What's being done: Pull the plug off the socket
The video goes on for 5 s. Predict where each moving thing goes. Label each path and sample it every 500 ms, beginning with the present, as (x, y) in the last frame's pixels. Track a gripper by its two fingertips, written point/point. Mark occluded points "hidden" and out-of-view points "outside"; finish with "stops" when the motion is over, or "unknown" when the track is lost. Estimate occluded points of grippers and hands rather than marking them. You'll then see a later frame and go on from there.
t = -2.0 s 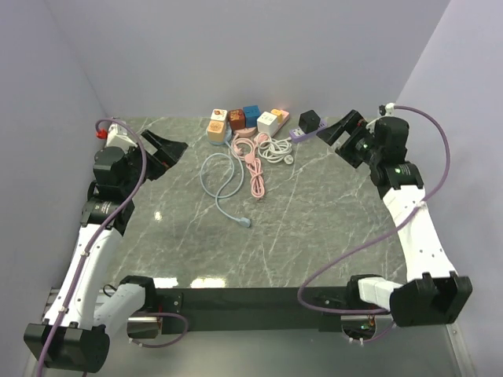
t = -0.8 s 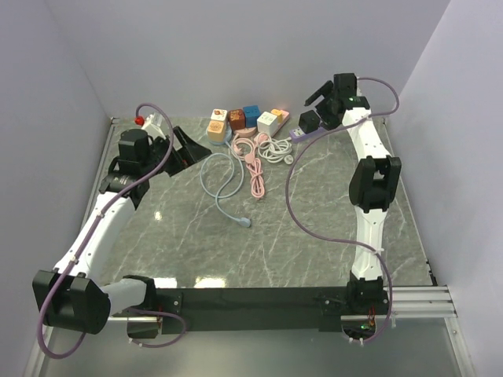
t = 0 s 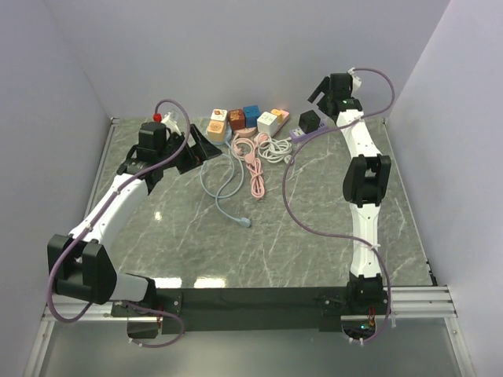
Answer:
black cube plug: (310, 121) (310, 121) (310, 121) (309, 122) (306, 122) (306, 123) (306, 123) (306, 123) (306, 125) (309, 139) (301, 178)
purple power strip: (309, 130) (309, 130) (309, 130) (309, 130) (306, 132) (305, 132) (305, 132) (305, 132) (306, 134) (308, 149) (300, 185)
robot's left gripper: (202, 162)/(220, 151) (204, 164)/(222, 153) (208, 163)/(225, 152) (207, 166)/(225, 155) (205, 168)/(223, 157) (205, 168)/(223, 158) (206, 164)/(224, 153) (207, 163)/(224, 151) (208, 163)/(225, 150) (208, 166)/(225, 153) (216, 174)/(233, 162)
robot's right gripper: (313, 100)/(330, 113) (309, 101)/(326, 112) (305, 104)/(322, 115) (301, 114)/(319, 123) (302, 118)/(315, 125) (305, 129)/(322, 138) (310, 100)/(329, 110) (301, 111)/(315, 124) (300, 115)/(315, 128) (304, 130)/(322, 141) (292, 173)/(313, 180)

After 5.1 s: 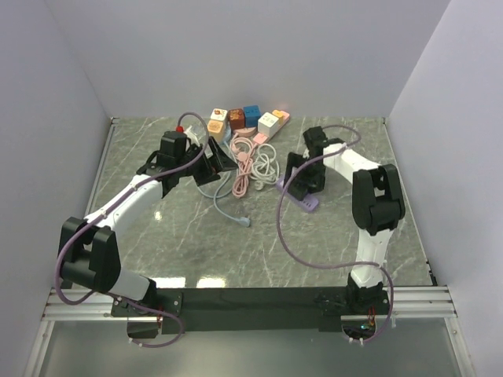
black cube plug: (299, 188) (278, 215) (281, 215) (281, 207) (287, 216) (286, 214) (286, 214) (284, 216) (281, 216) stops
purple power strip: (298, 195) (276, 219) (279, 221) (281, 212) (285, 221) (285, 221) (285, 221) (283, 222) (280, 223) stops
robot's left gripper: (220, 177)/(237, 166) (225, 196)/(243, 186) (235, 207)/(254, 199) (239, 212)/(259, 205) (238, 211)/(259, 203) (240, 211)/(261, 203) (241, 209)/(262, 202) (240, 210)/(260, 202) stops
robot's right gripper: (284, 187)/(306, 193) (258, 215)/(281, 220) (265, 217)/(290, 220) (267, 207)/(292, 208) (273, 216)/(298, 215) (274, 201)/(299, 199) (278, 209)/(301, 203) (276, 219)/(292, 212) (271, 218)/(287, 212) (268, 223)/(290, 214) (273, 222)/(289, 215)

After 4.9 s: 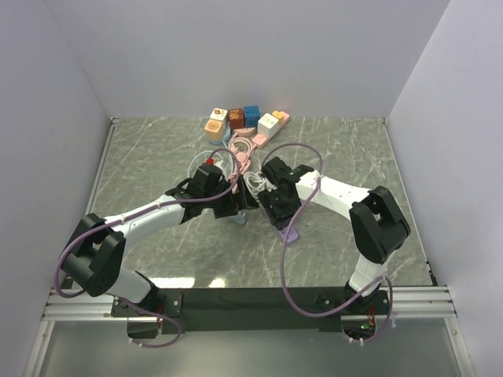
black cube plug: (281, 217) (272, 214) (269, 208) (267, 207) (265, 209) (263, 208) (282, 188) (310, 182) (348, 186) (366, 202) (381, 216)
purple power strip: (281, 222) (268, 222) (264, 216) (261, 214) (255, 216) (252, 216) (242, 219) (212, 188) (144, 188) (140, 200) (140, 203)
robot's left gripper: (237, 212)/(258, 205) (243, 209)/(264, 201) (246, 206)/(266, 196) (251, 202)/(269, 191) (256, 199)/(263, 195) (254, 199)/(260, 195) (245, 203)/(251, 199) (216, 143)/(222, 139) (129, 168)/(136, 162) (126, 191)/(132, 184) (126, 196)/(132, 190)
robot's right gripper: (273, 222)/(289, 215) (264, 217)/(279, 211) (258, 209)/(274, 207) (255, 207)/(271, 206) (252, 209)/(268, 209) (251, 207)/(266, 208) (268, 184)/(281, 190) (296, 175)/(311, 182) (339, 180)/(354, 190) (362, 196)/(375, 209) (380, 213)/(391, 226)

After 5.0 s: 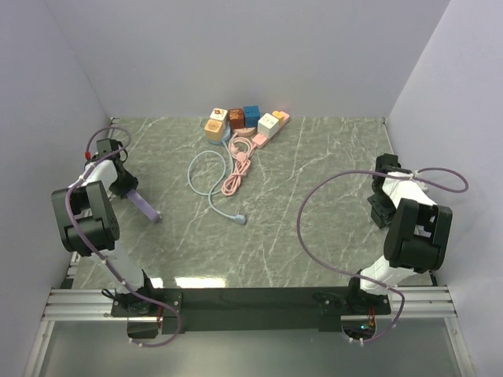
black cube plug: (381, 216) (372, 226) (364, 230) stops
pink power strip: (272, 129) (272, 129) (272, 129) (272, 129) (272, 129) (272, 129) (274, 139) (274, 157) (274, 161) (274, 162) (275, 167)
white cube plug: (268, 125) (268, 125) (268, 125) (268, 125) (268, 125) (268, 125) (273, 135) (275, 153) (275, 157) (275, 159) (278, 166)
small yellow plug: (277, 116) (277, 116) (277, 116) (277, 116) (277, 116) (278, 117) (279, 125) (279, 138) hidden hidden hidden
robot's left gripper: (126, 196)/(132, 190) (119, 198)/(137, 180) (122, 176)/(141, 157) (175, 165)/(195, 153) (176, 172)/(195, 159) (174, 180)/(194, 167) (179, 182)/(198, 169) (191, 183)/(209, 171) (191, 182)/(210, 171) (191, 182)/(210, 171) (192, 191)/(210, 180)
robot's right gripper: (380, 213)/(391, 226) (380, 217)/(393, 234) (380, 185)/(397, 206) (291, 160)/(313, 168) (240, 174)/(260, 180) (235, 172)/(242, 177) (264, 191)/(266, 191) (268, 221)/(280, 224) (263, 172)/(287, 175) (267, 160)/(289, 164) (270, 161)/(286, 165)

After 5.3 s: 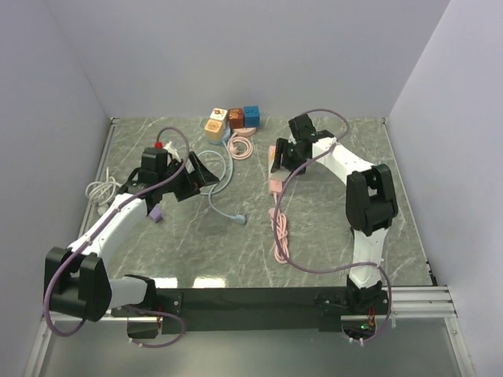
pink power strip: (276, 169) (266, 184) (256, 197) (255, 198) (254, 195) (258, 195) (261, 196) (260, 190) (253, 176) (181, 181) (156, 200)
white cube plug: (280, 170) (273, 183) (266, 195) (264, 196) (264, 194) (268, 193) (281, 183) (312, 183) (355, 201) (360, 203) (357, 205)
small yellow plug: hidden hidden (260, 180) (258, 181) (257, 179) (261, 179) (265, 181) (265, 175) (257, 160) (179, 164) (155, 181)
robot's left gripper: (200, 191)/(218, 179) (228, 197)/(246, 186) (239, 195)/(256, 185) (245, 195)/(255, 188) (249, 189)/(253, 187) (251, 189)/(256, 186) (253, 192)/(258, 189) (253, 192)/(258, 189) (250, 169)/(255, 167) (166, 177)/(171, 173) (145, 194)/(150, 190)
robot's right gripper: (272, 172)/(287, 175) (263, 196)/(276, 198) (261, 198)/(273, 200) (258, 198)/(270, 201) (257, 194)/(269, 199) (262, 193)/(274, 198) (271, 190)/(284, 194) (314, 180)/(329, 187) (349, 199)/(363, 208) (354, 200)/(368, 210) (348, 201)/(367, 214)

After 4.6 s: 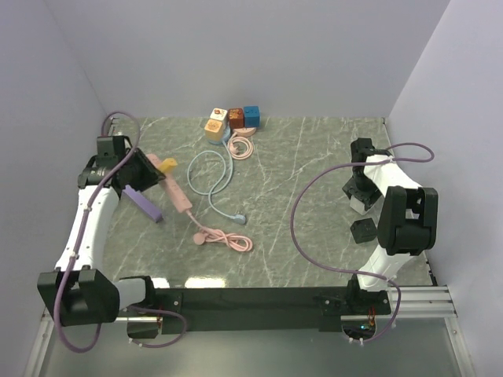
pink power strip: (170, 183) (157, 200) (165, 200) (215, 203) (229, 204) (230, 204) (234, 205) (240, 208) (237, 207) (227, 201) (185, 195)
white cube plug: (360, 203) (356, 206) (347, 215) stops
small yellow plug: (167, 166) (157, 181) (166, 183) (222, 188) (238, 190) (240, 191) (243, 192) (251, 194) (258, 193) (291, 183) (335, 186)
robot's left gripper: (159, 180)/(164, 175) (145, 194)/(151, 190) (154, 195)/(159, 191) (215, 195)/(220, 193) (224, 198)/(230, 197) (225, 197)/(231, 195) (228, 197)/(233, 196) (234, 202)/(239, 200) (237, 198)/(242, 197) (218, 202)/(224, 200) (168, 183)/(174, 180)
robot's right gripper: (354, 200)/(367, 210) (347, 198)/(367, 212) (307, 171)/(329, 182) (245, 183)/(262, 185) (230, 188)/(248, 188) (232, 191)/(243, 192) (236, 190)/(247, 192) (243, 195)/(253, 197) (250, 192)/(259, 195) (258, 189)/(269, 193) (339, 184)/(350, 192)

